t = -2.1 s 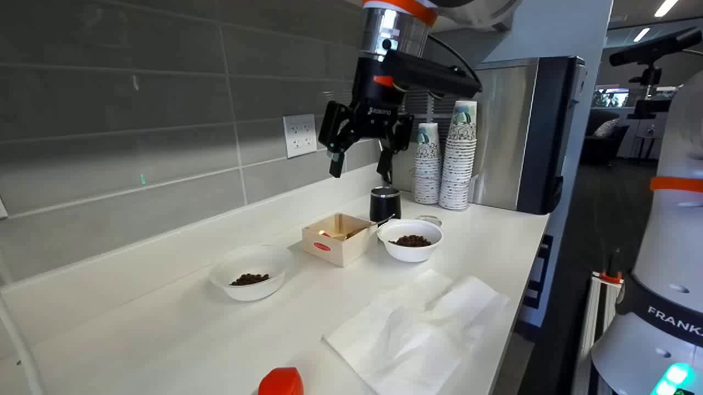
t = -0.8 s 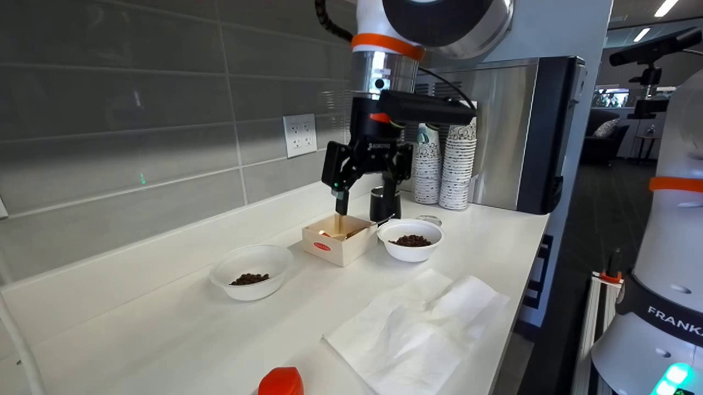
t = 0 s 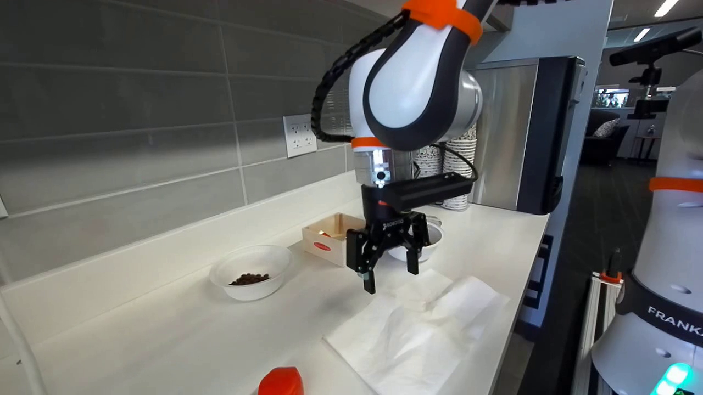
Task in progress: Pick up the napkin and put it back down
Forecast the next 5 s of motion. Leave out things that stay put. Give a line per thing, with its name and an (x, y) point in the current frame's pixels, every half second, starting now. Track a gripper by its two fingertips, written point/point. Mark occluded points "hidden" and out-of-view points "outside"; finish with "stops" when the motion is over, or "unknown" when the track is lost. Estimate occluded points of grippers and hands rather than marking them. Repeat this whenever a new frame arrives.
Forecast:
white paper napkin: (416, 334) (416, 334) (416, 335) (411, 336) (400, 336) (470, 338) (539, 316) (554, 305) (540, 305) (503, 302) (466, 299)
gripper: (411, 273)/(372, 291) (422, 295)/(384, 314) (425, 304)/(387, 322) (410, 312)/(392, 321) (391, 308)/(389, 309) (441, 294)/(439, 295) (514, 253)/(512, 255) (520, 250)/(518, 252) (505, 255)/(504, 257) (454, 258)/(453, 260) (430, 290)/(429, 292)

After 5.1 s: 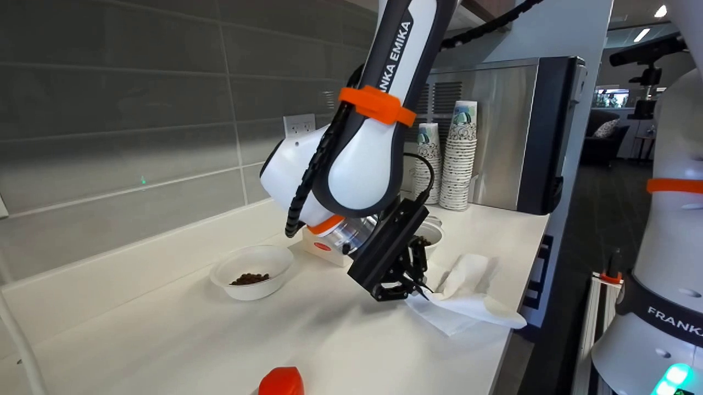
white paper napkin: (461, 298) (462, 295) (504, 252) (508, 259) (475, 283) (444, 297) (423, 300) (419, 298) stops
gripper: (427, 292)/(426, 293) (427, 276)/(426, 278) (465, 225)/(464, 227) (467, 242)/(466, 244) (438, 274)/(437, 276) (402, 293)/(401, 295) (385, 300)/(379, 305) (373, 292)/(342, 313) (390, 270)/(343, 295) (392, 249)/(346, 268) (389, 242)/(350, 257)

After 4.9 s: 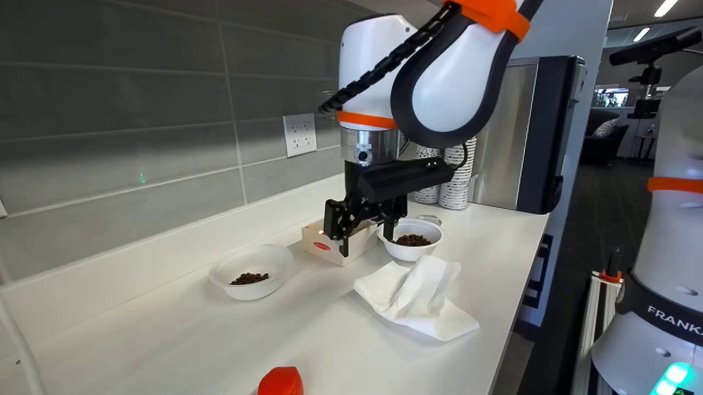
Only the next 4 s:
white paper napkin: (417, 298) (417, 298) (417, 298) (418, 300) (418, 307) (418, 314) (415, 316) (410, 310) (410, 308)
gripper: (386, 239)/(346, 254) (398, 256)/(361, 268) (429, 261)/(395, 273) (442, 275)/(409, 291) (450, 297)/(418, 316) (451, 313)/(419, 334) (449, 316)/(417, 338) (436, 298)/(401, 318) (431, 278)/(395, 298)

